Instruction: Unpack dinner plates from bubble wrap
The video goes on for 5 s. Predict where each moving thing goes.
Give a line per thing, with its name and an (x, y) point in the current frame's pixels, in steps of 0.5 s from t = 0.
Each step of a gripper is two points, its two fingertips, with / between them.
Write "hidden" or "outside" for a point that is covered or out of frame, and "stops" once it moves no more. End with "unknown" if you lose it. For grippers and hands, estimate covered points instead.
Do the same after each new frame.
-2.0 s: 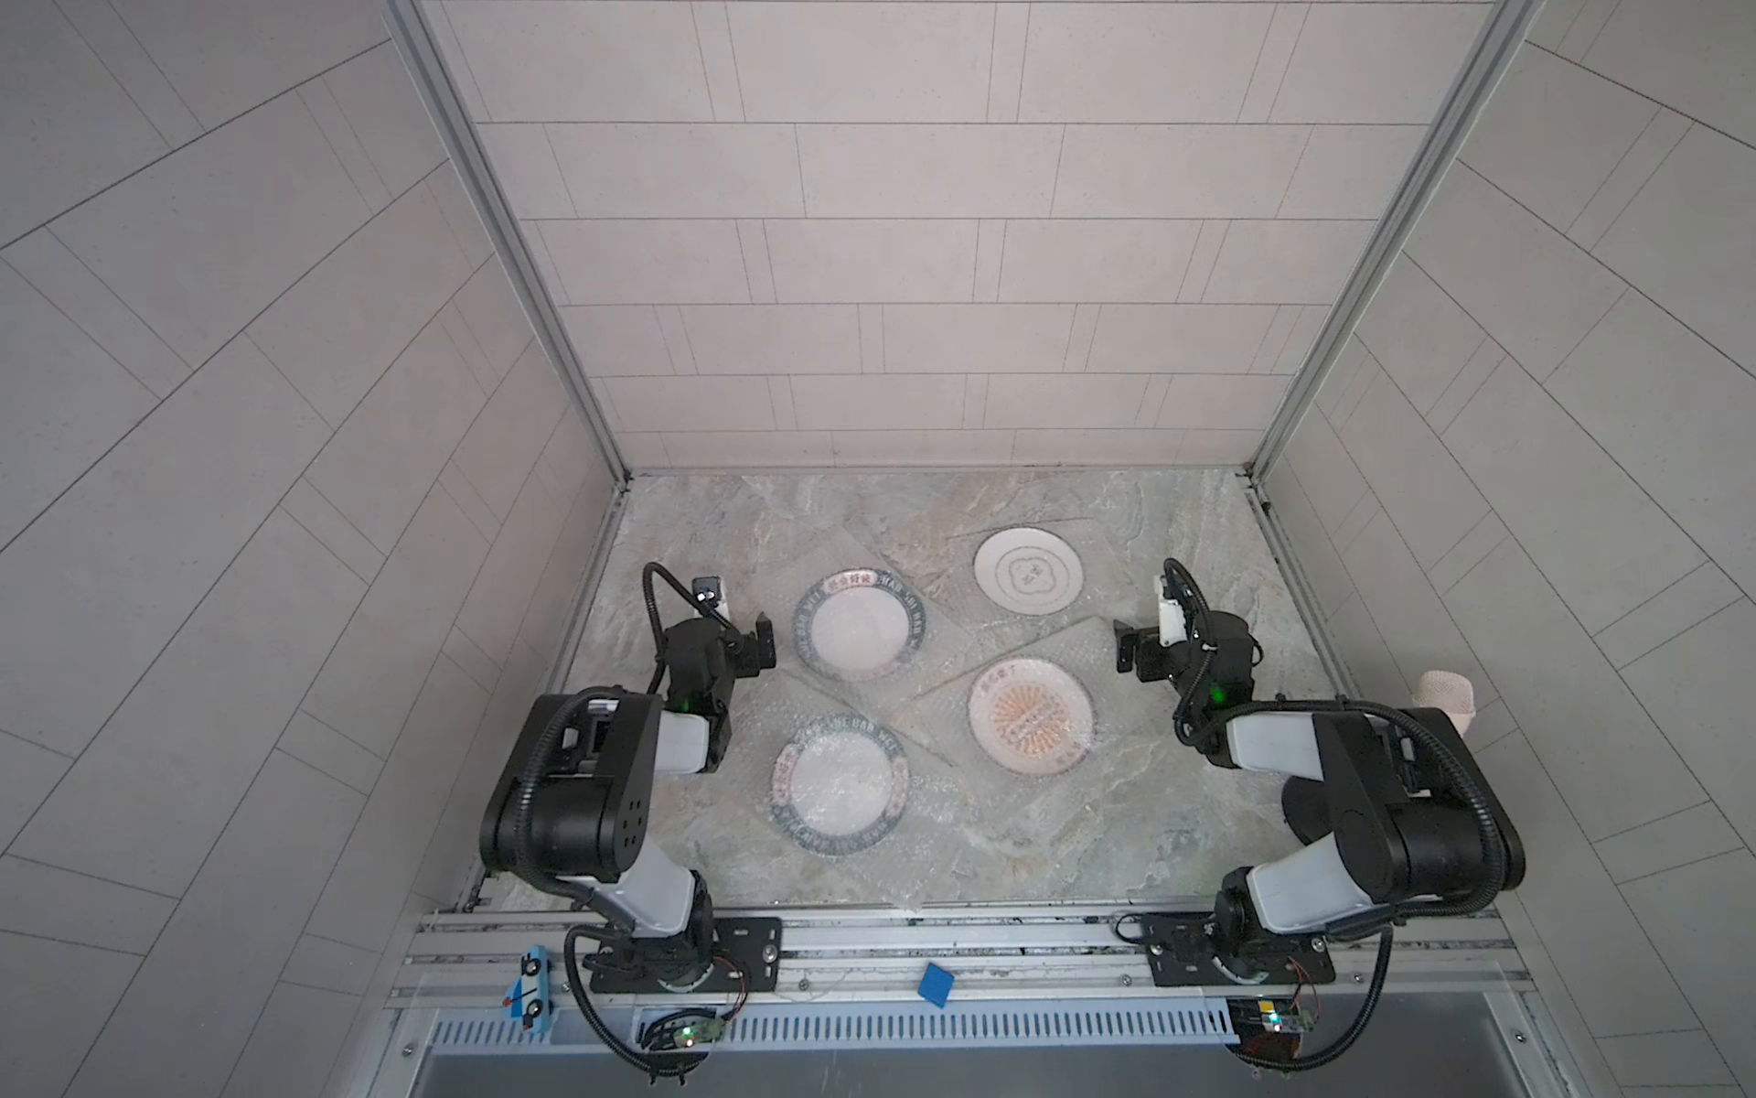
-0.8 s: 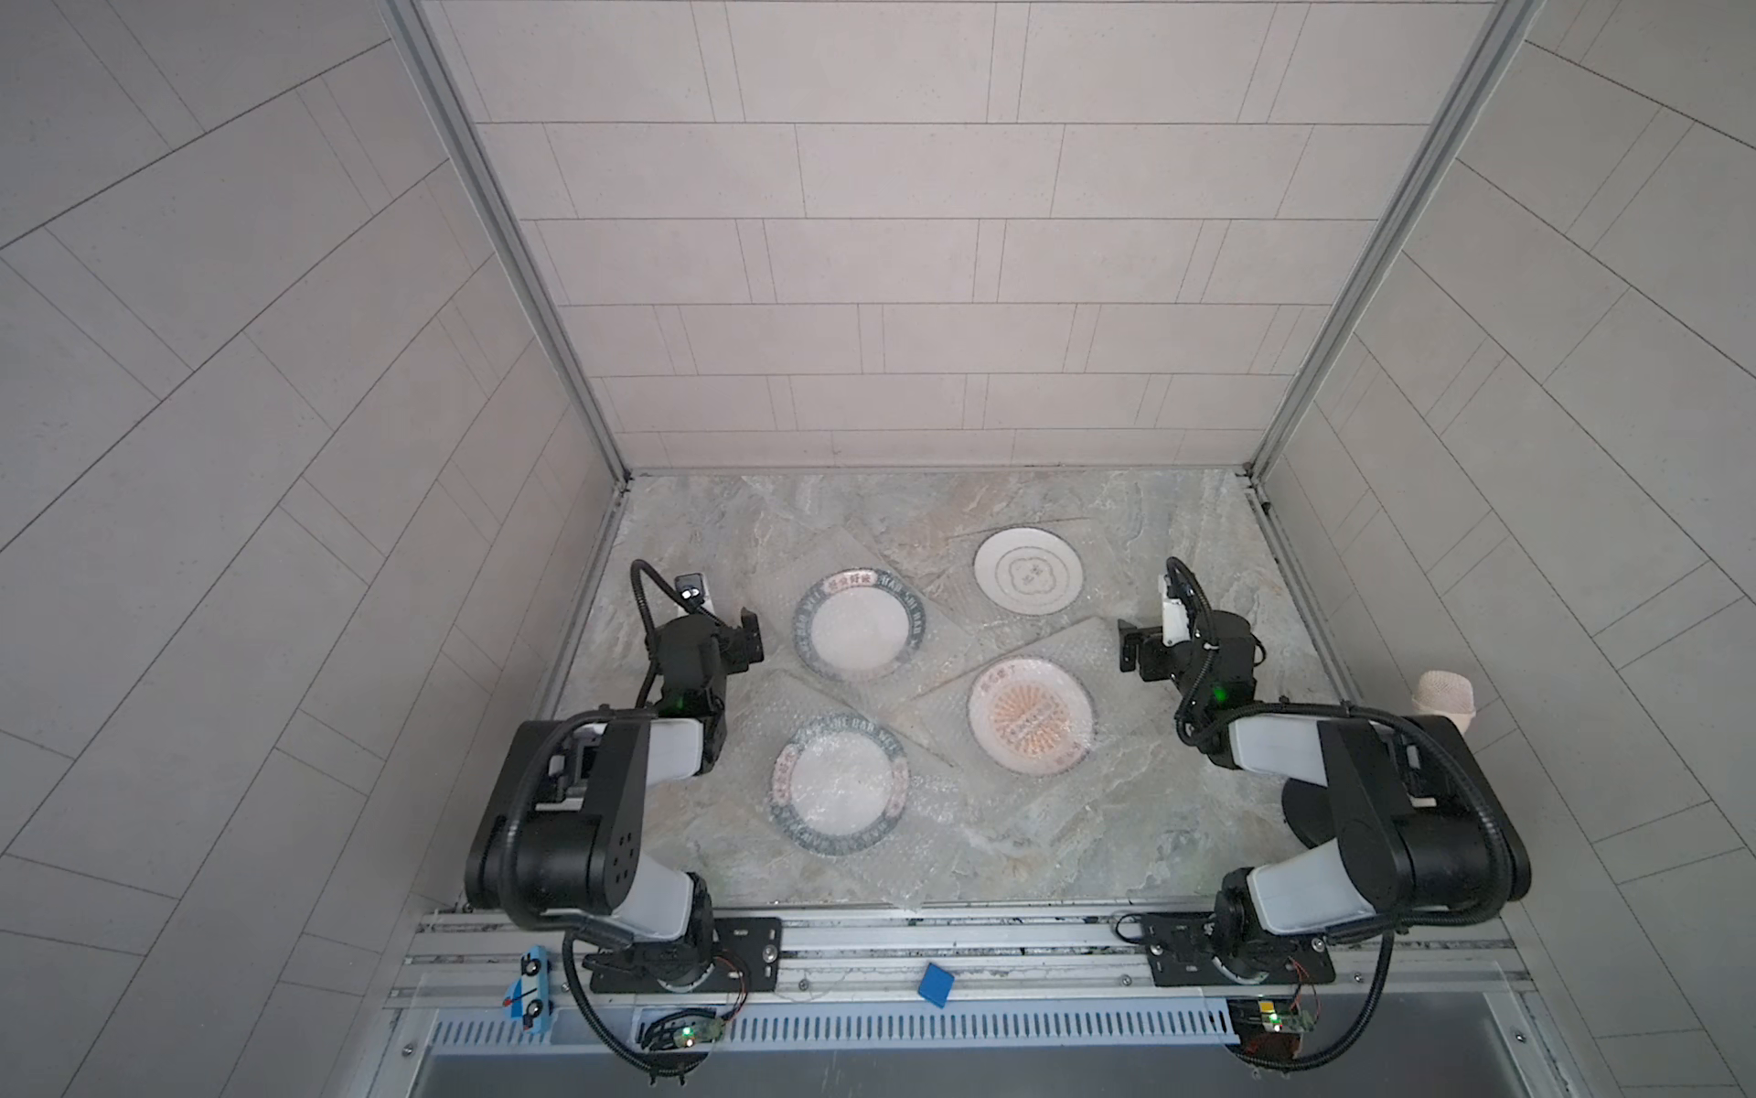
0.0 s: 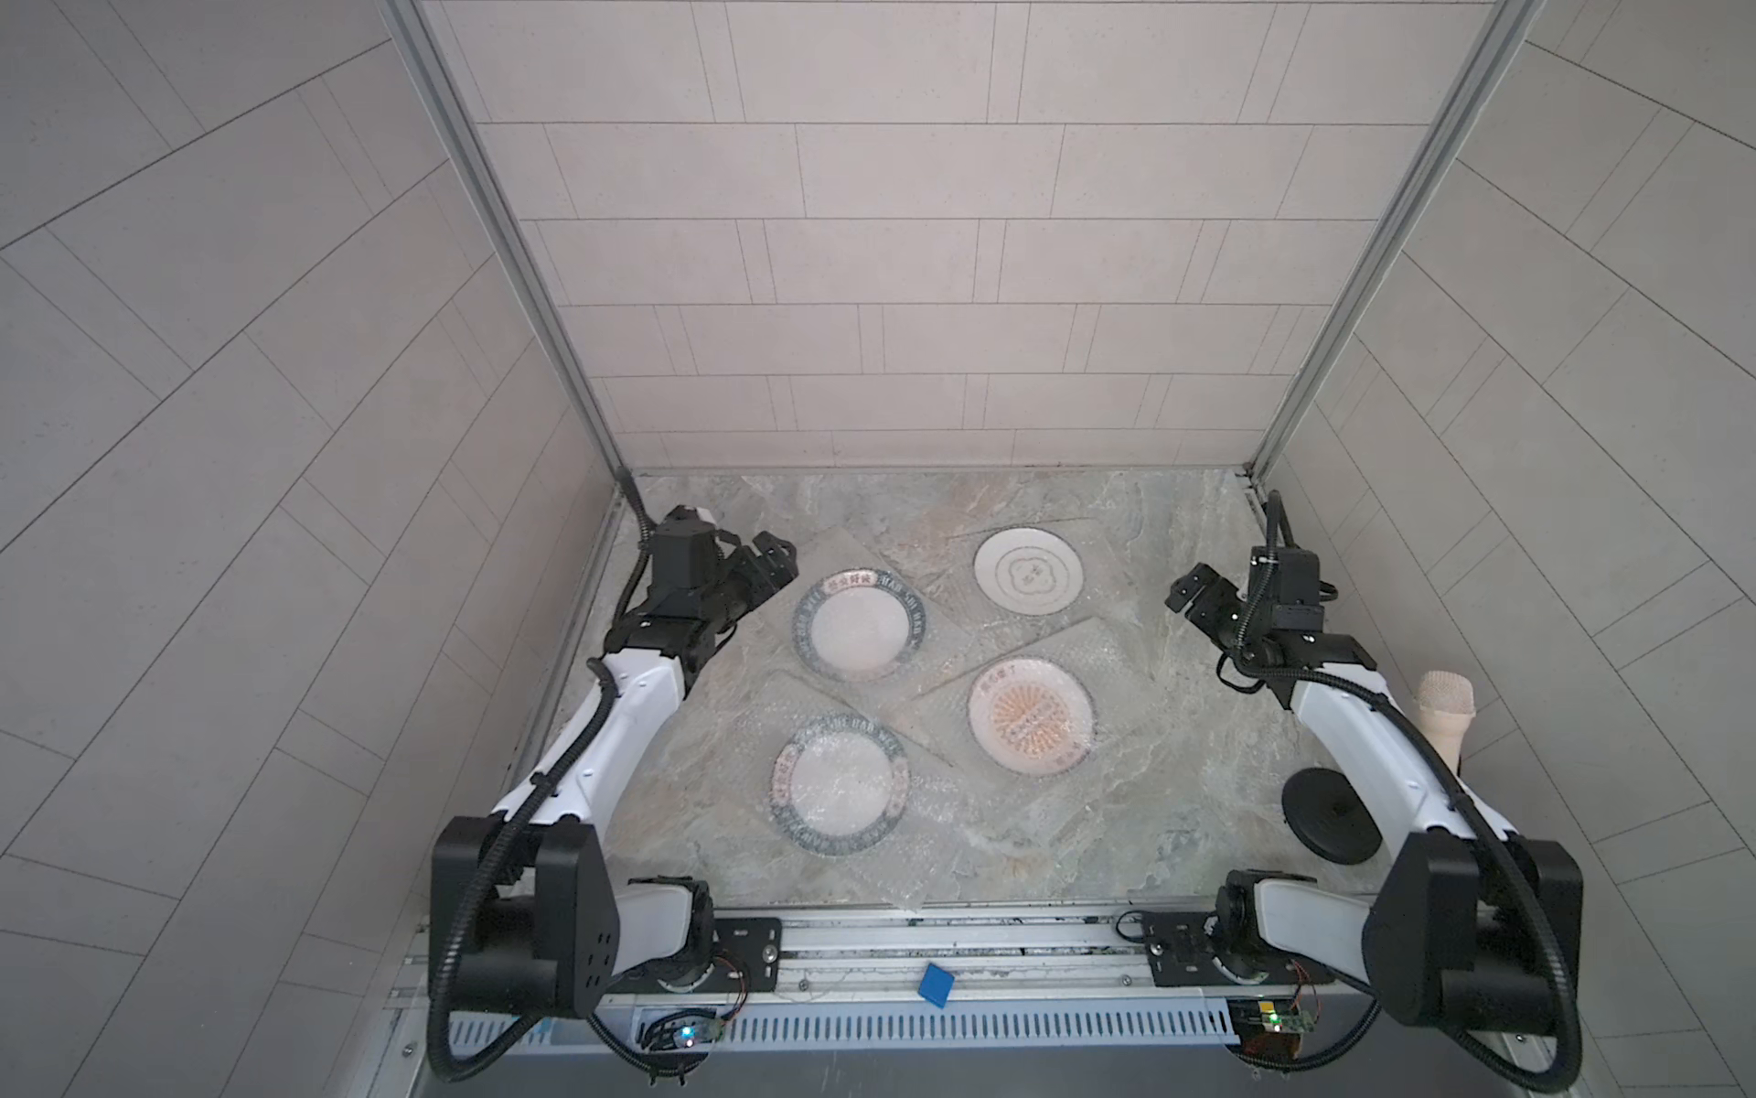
left gripper: (796, 571)/(771, 538) (966, 654)/(971, 617) (980, 702)/(991, 666) (977, 715)/(988, 679) (994, 726)/(1001, 696) (1001, 717)/(1004, 702) stops
right gripper: (1169, 604)/(1194, 568) (1130, 703)/(1132, 671) (1094, 725)/(1090, 695) (1072, 664)/(1066, 635) (1081, 606)/(1078, 579) (1123, 626)/(1121, 600) (1126, 708)/(1118, 685) (1109, 716)/(1104, 691) (1078, 675)/(1082, 644) (1053, 649)/(1062, 613) (1051, 684)/(1051, 646)

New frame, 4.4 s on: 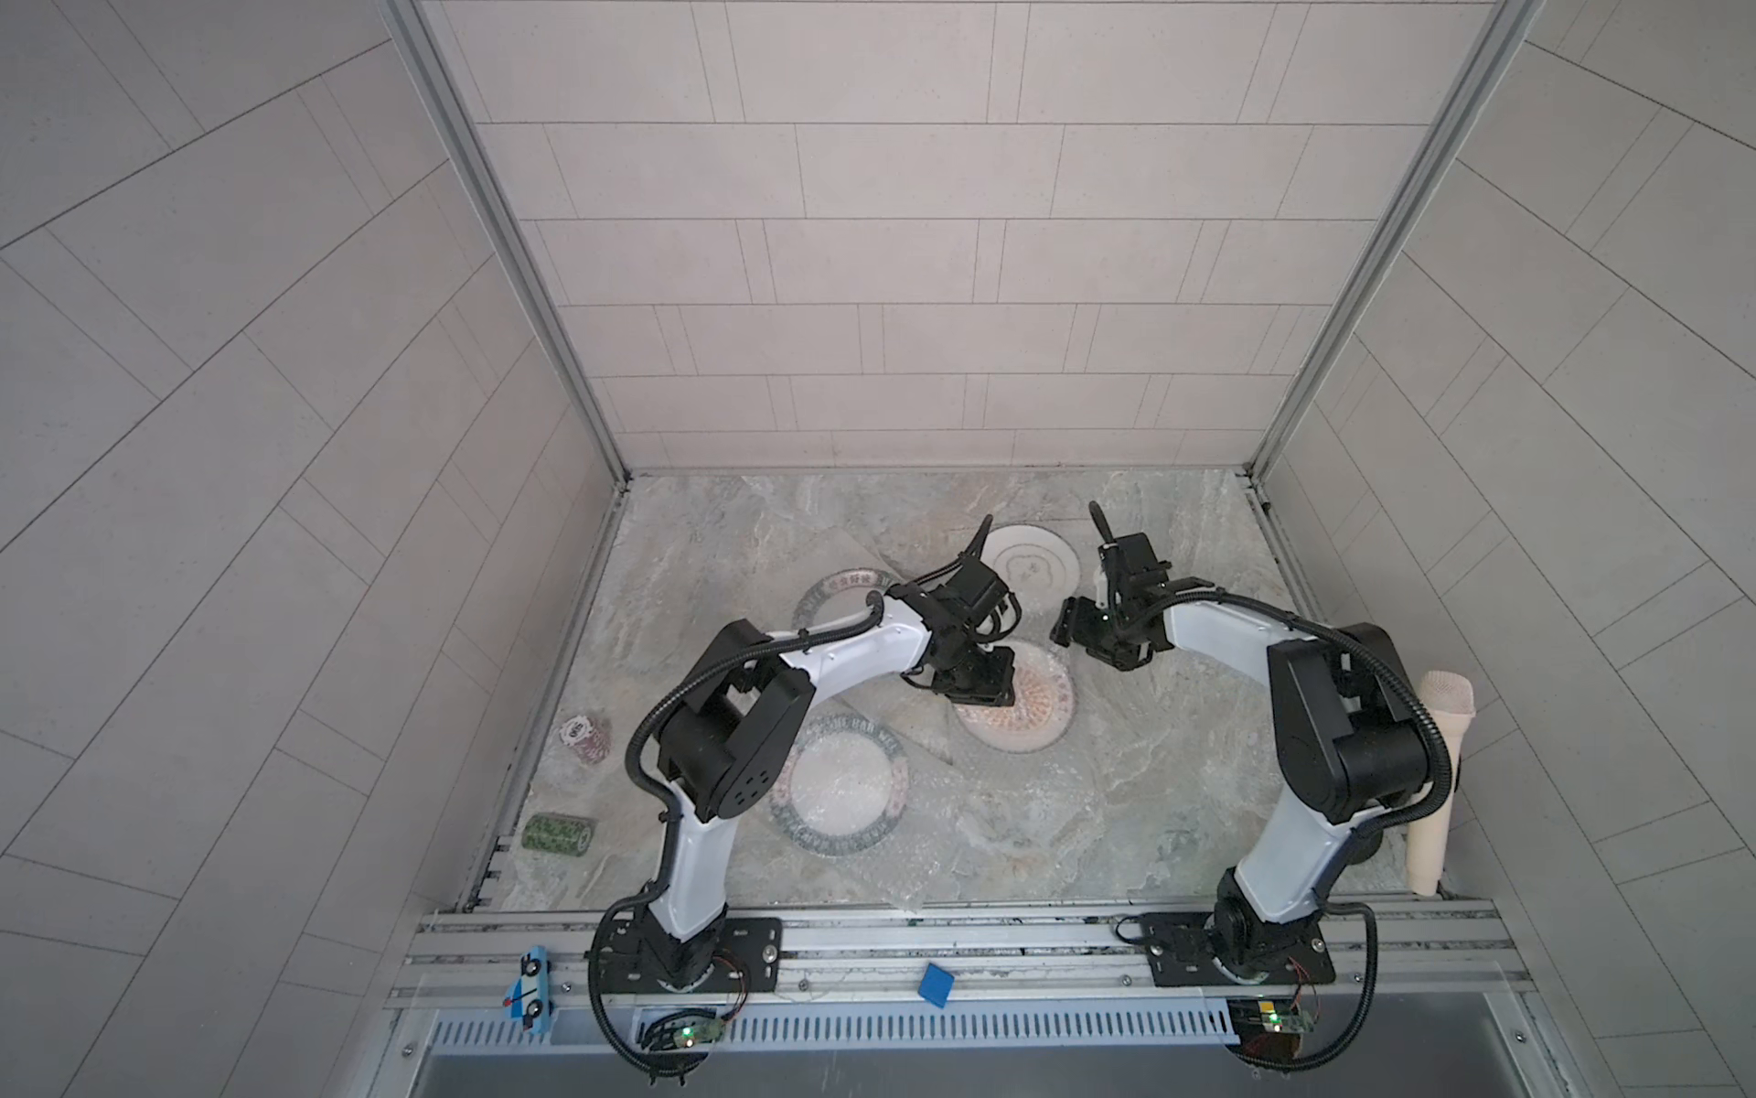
right gripper: (1054, 642)/(1064, 607) (1051, 677)/(1053, 640) (1049, 711)/(1042, 673) (1047, 724)/(1036, 684) (1045, 722)/(1034, 681) (1060, 713)/(1055, 669) (1054, 709)/(1048, 666) (1037, 705)/(1026, 664) (1044, 704)/(1034, 663) (1062, 700)/(1054, 659) (1043, 711)/(1032, 670)

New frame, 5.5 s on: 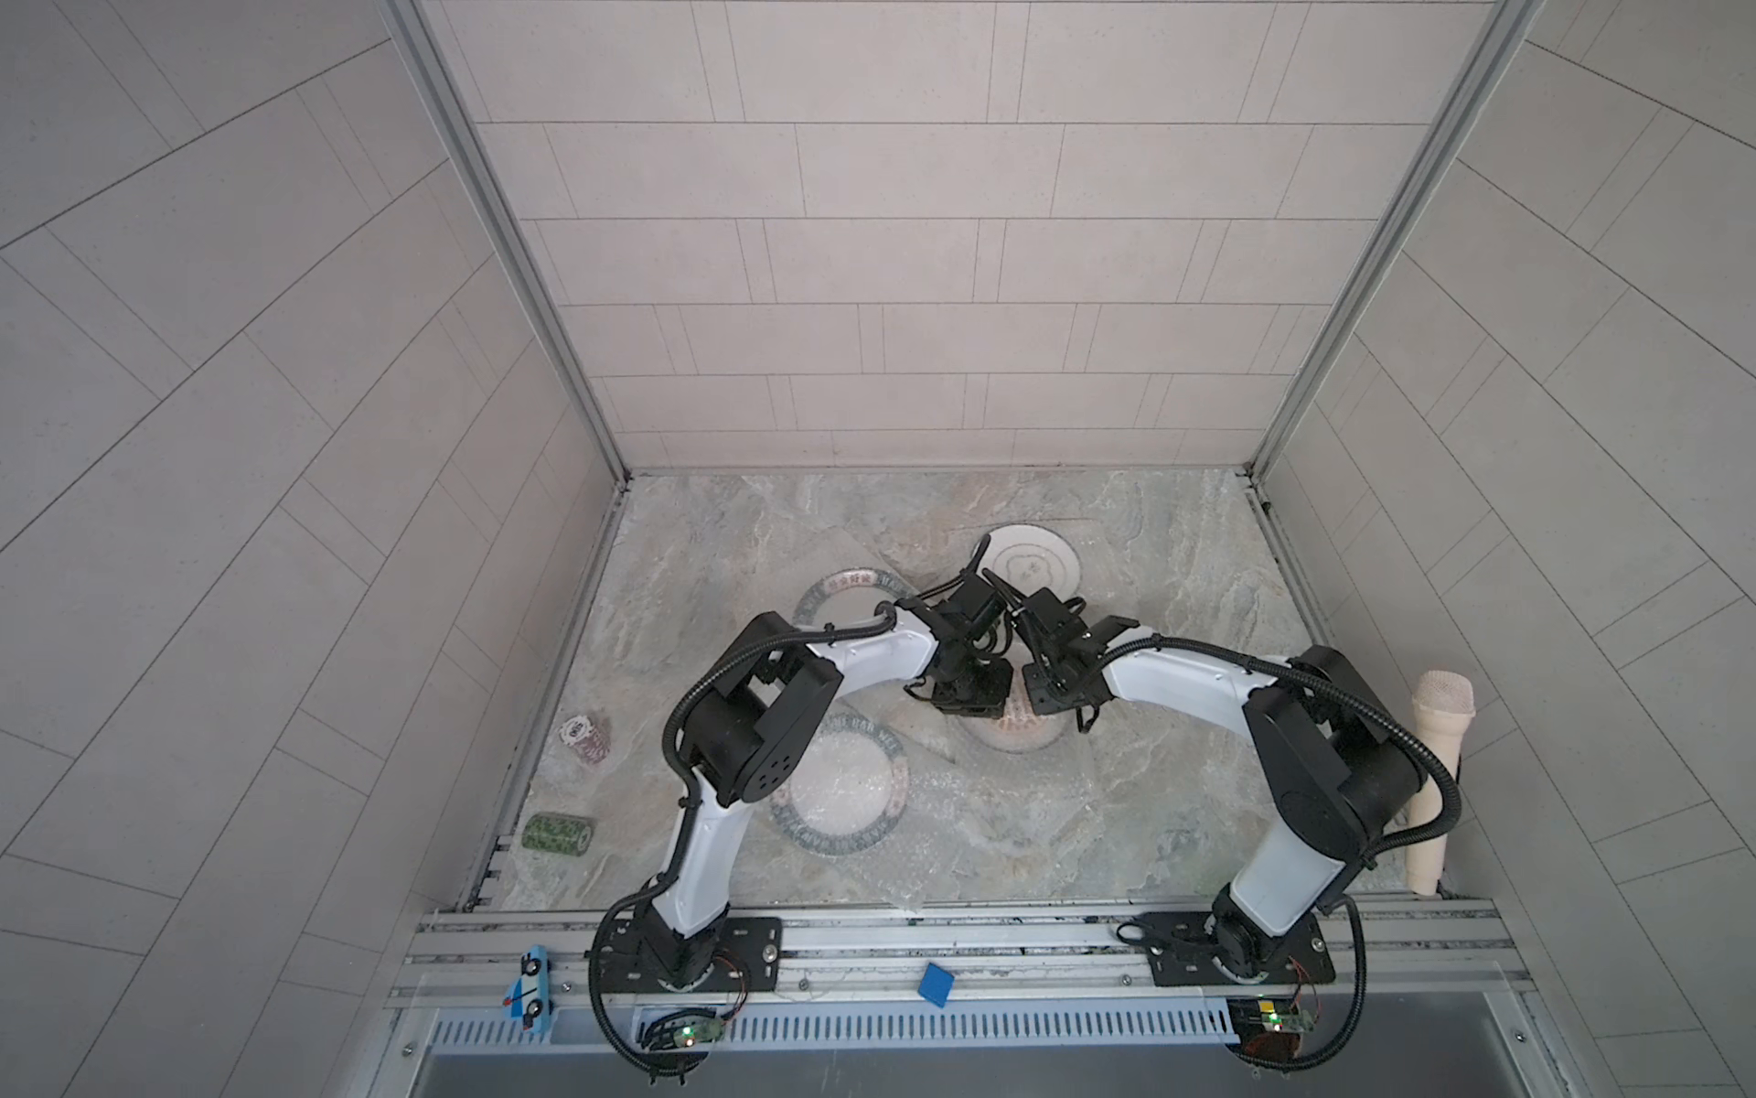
right gripper: (1037, 711)/(1026, 673) (1047, 709)/(1040, 668) (1059, 705)/(1056, 662) (1055, 700)/(1051, 658) (1049, 704)/(1043, 665) (1044, 716)/(1036, 683) (1043, 711)/(1033, 675) (1055, 706)/(1047, 666) (1077, 699)/(1079, 658) stops

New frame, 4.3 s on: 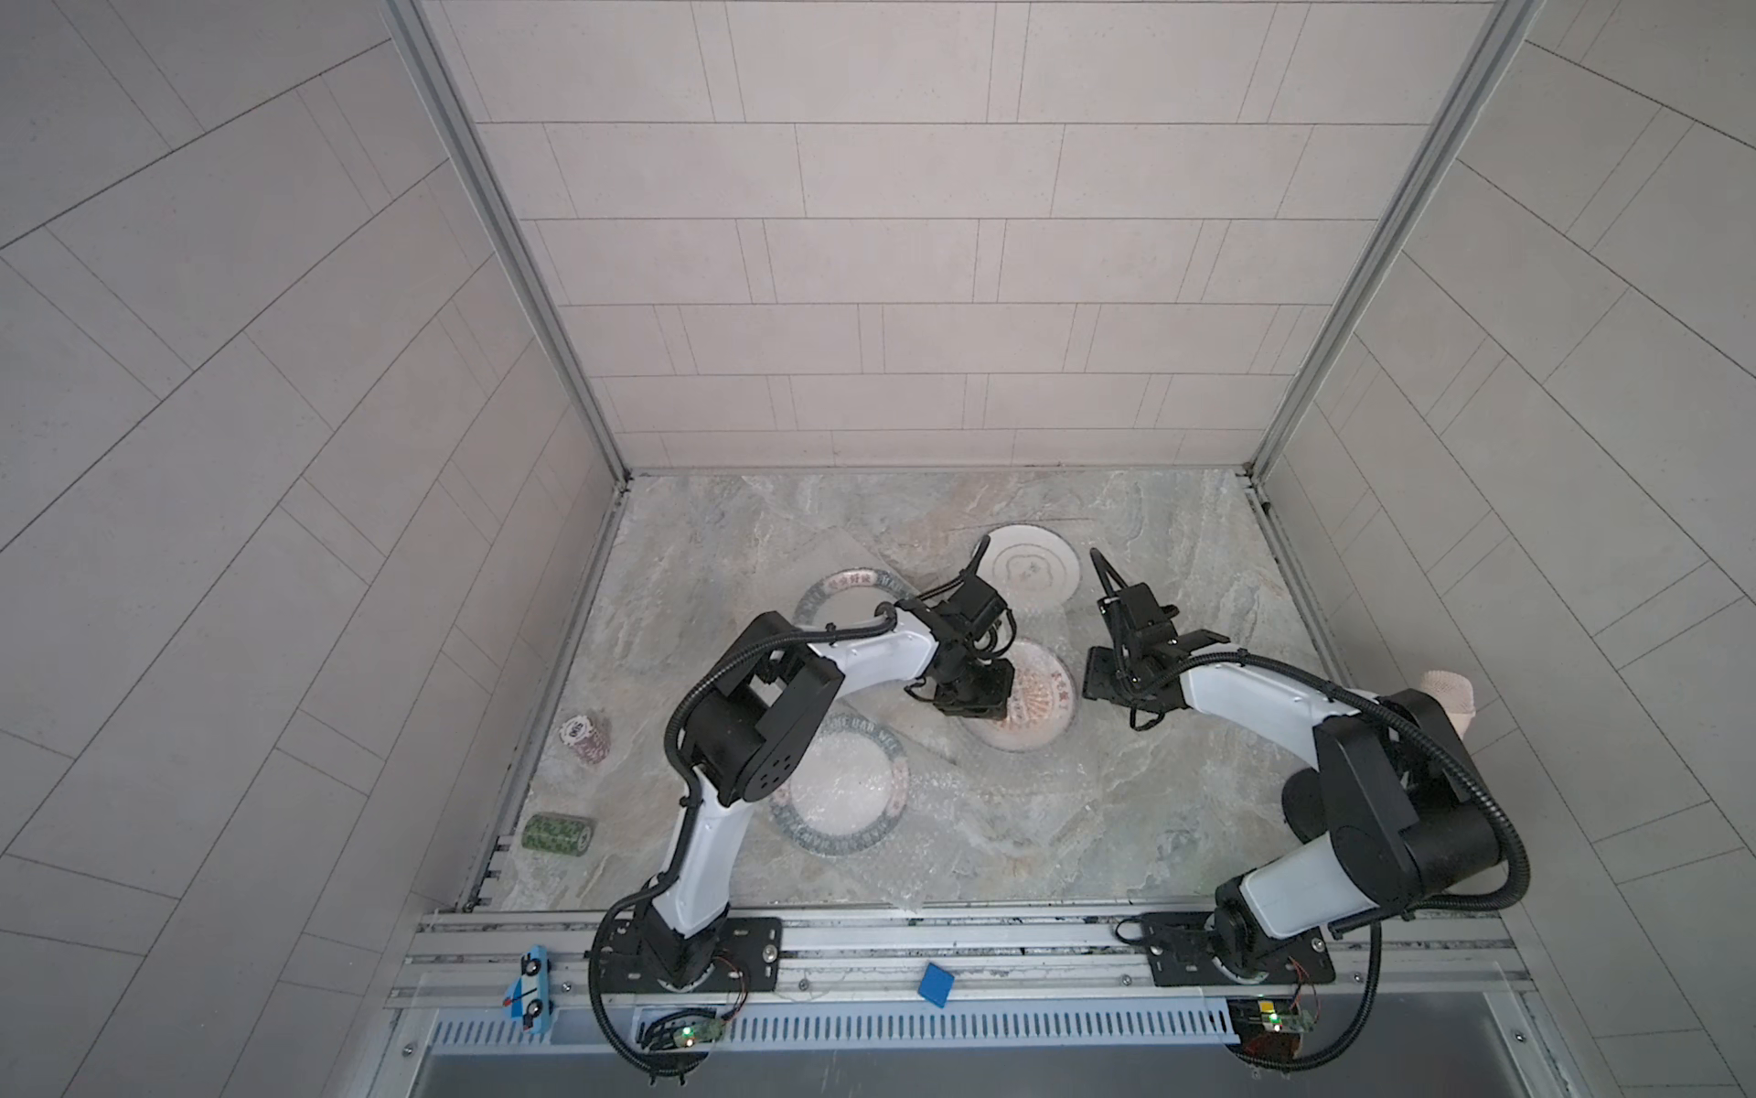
white plate with orange pattern: (1013, 694) (1013, 694) (1013, 694) (1010, 690) (1010, 687) (1011, 690) (1013, 696) (1015, 699) (1014, 694) (1023, 665) (1035, 588)
clear bubble wrap sheet: (1015, 697) (1015, 697) (1015, 697) (1011, 693) (1010, 690) (1010, 692) (1010, 696) (1012, 699) (1011, 694) (1018, 668) (1032, 593)
left gripper: (1004, 719)/(1010, 705) (1004, 721)/(1010, 707) (1004, 722)/(1010, 708) (1002, 722)/(1007, 708) (975, 698)/(978, 686) (959, 699)/(963, 686) (949, 705)/(955, 692) (949, 703)/(955, 692) (952, 694)/(957, 684) (961, 669)/(966, 658) (953, 709)/(966, 680)
right gripper: (1084, 694)/(1092, 653) (1073, 693)/(1081, 653) (1062, 692)/(1070, 653) (1066, 685)/(1072, 646) (1067, 684)/(1073, 645) (1063, 685)/(1070, 653) (1057, 687)/(1066, 665) (1051, 688)/(1059, 677) (1053, 682)/(1061, 671) (1065, 651)/(1073, 640) (1082, 582)/(1089, 573)

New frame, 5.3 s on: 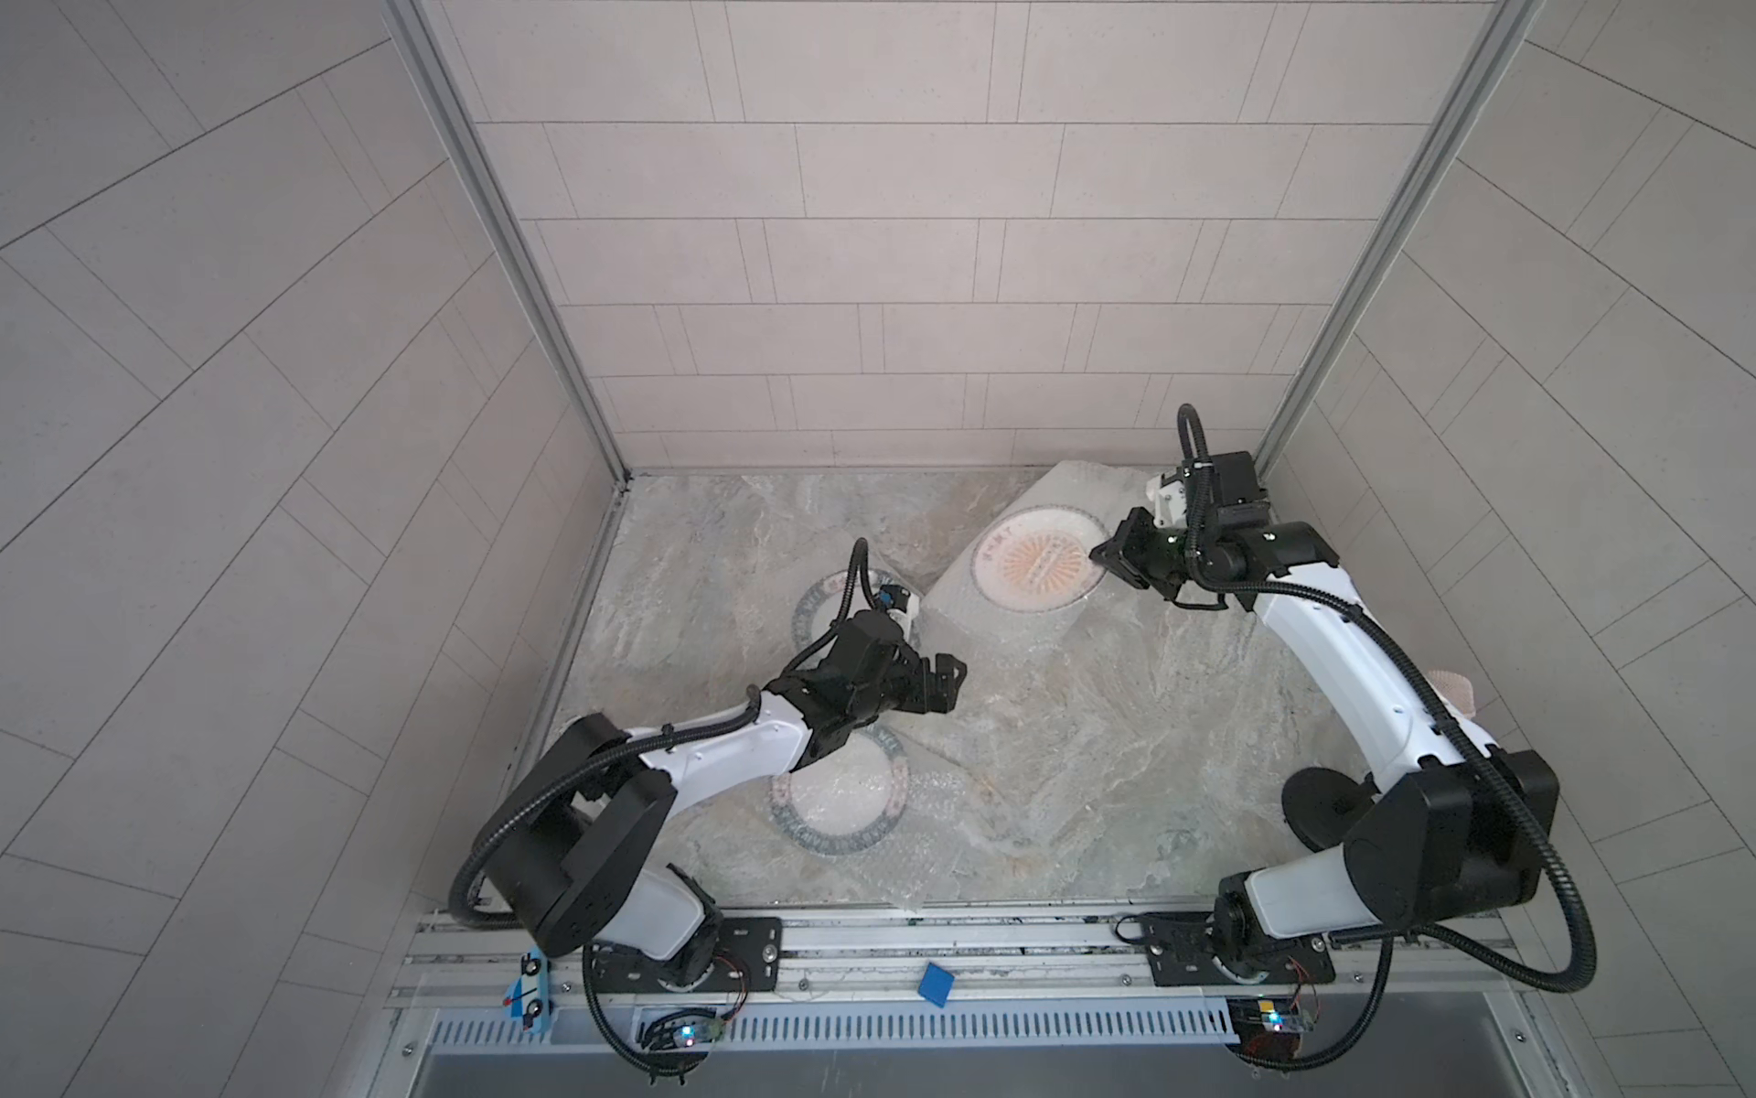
white plate with orange pattern: (1040, 557) (1062, 565) (1037, 631) (1023, 656) (1010, 681) stops
clear bubble wrap sheet: (1037, 563) (1054, 571) (1018, 629) (1010, 652) (1003, 676) (1006, 685) stops
left gripper: (949, 708)/(963, 667) (930, 645)/(930, 620) (897, 585)/(878, 544) (912, 618)/(904, 576) (927, 652)/(930, 608) (937, 670)/(945, 626) (936, 677)/(944, 633) (951, 700)/(970, 658) stops
right gripper: (1089, 557)/(1097, 549) (1117, 568)/(1122, 560) (1087, 620)/(1092, 612) (1069, 642)/(1076, 633) (1052, 663)/(1060, 655) (1048, 671)/(1061, 644) (1081, 633)/(1095, 596) (993, 619)/(1009, 580) (972, 623)/(985, 602) (997, 617)/(1006, 606) (991, 638)/(995, 608)

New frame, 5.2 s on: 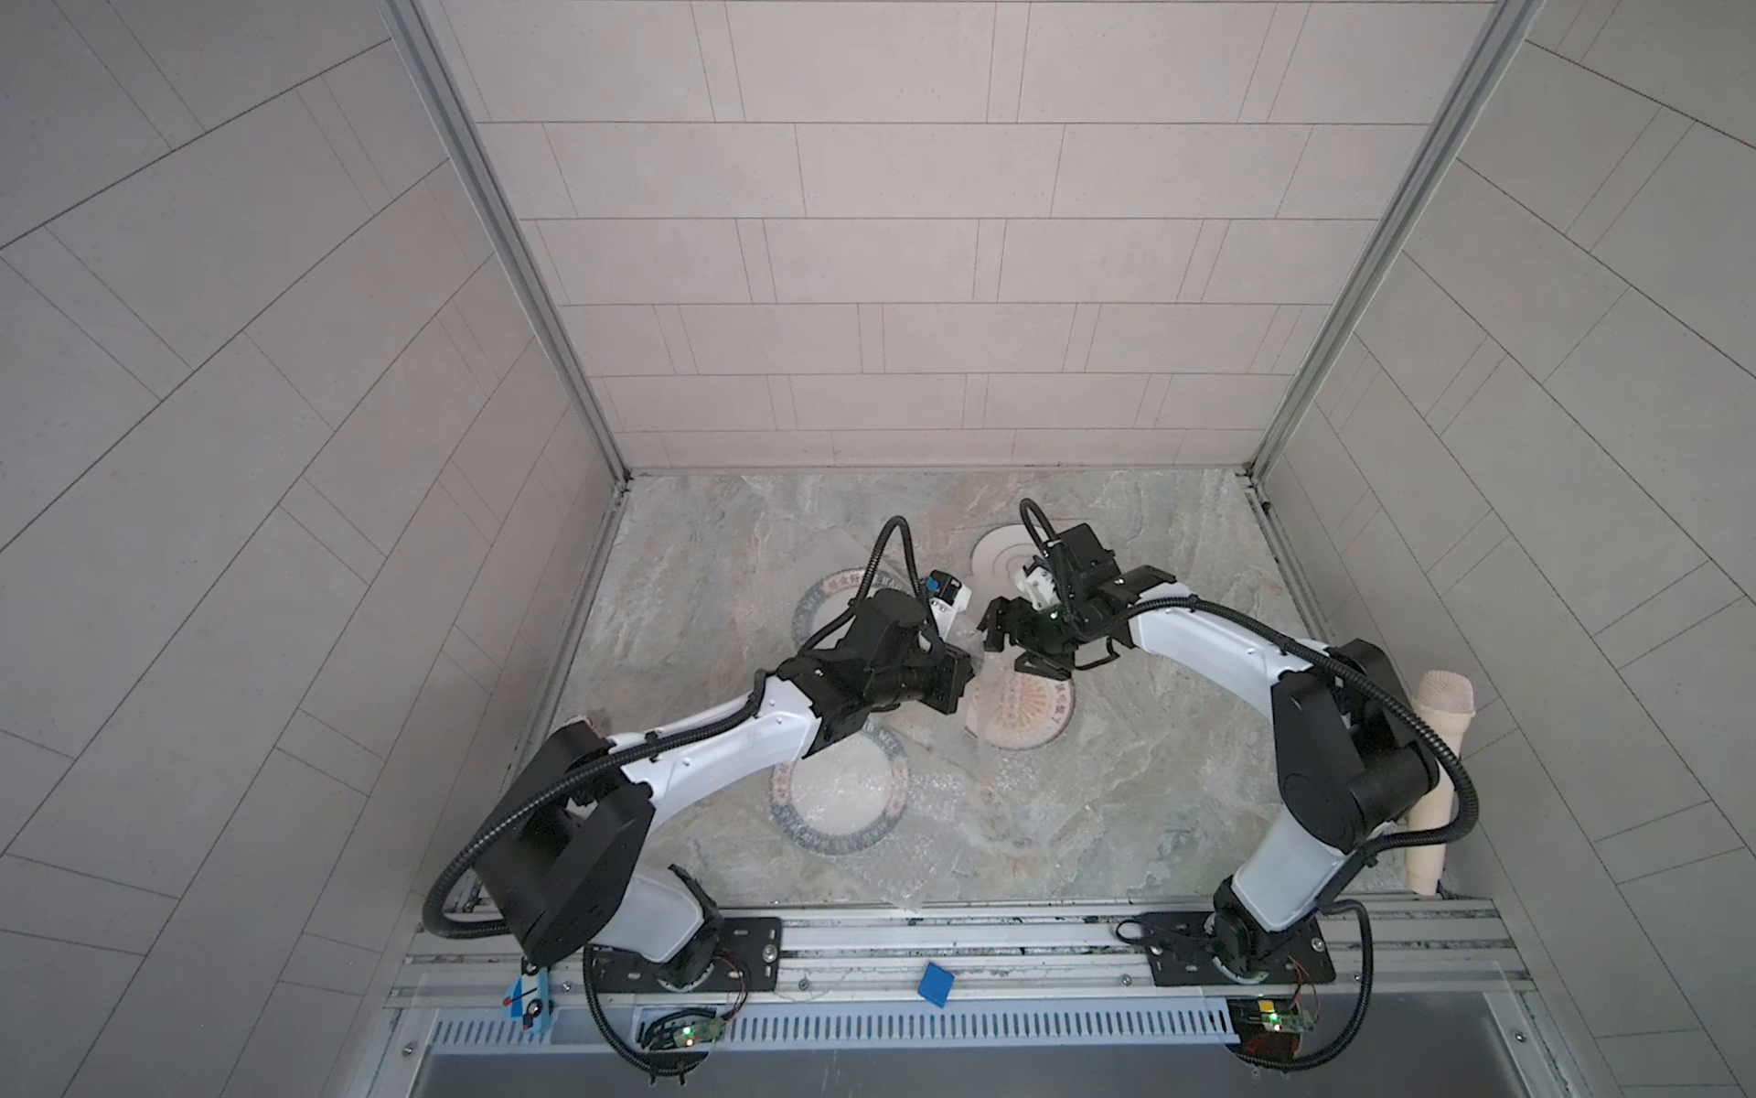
clear bubble wrap sheet: (1010, 689) (1010, 689) (1015, 689) (1053, 681) (1071, 707) (1076, 714) (1076, 714) (1076, 714) (1088, 708) stops
left gripper: (952, 711)/(974, 667) (948, 729)/(968, 685) (958, 716)/(982, 678) (966, 696)/(990, 656) (990, 706)/(1008, 680) (995, 714)/(1009, 694) (993, 722)/(1004, 705) stops
right gripper: (985, 648)/(988, 609) (975, 664)/(971, 639) (1004, 645)/(1010, 634) (1121, 656)/(1131, 645) (1154, 658)/(1181, 628) (1120, 673)/(1139, 635) (1062, 692)/(1064, 651) (1060, 698)/(1058, 657) (1126, 672)/(1133, 631) (1178, 647)/(1195, 606) (1120, 642)/(1129, 599)

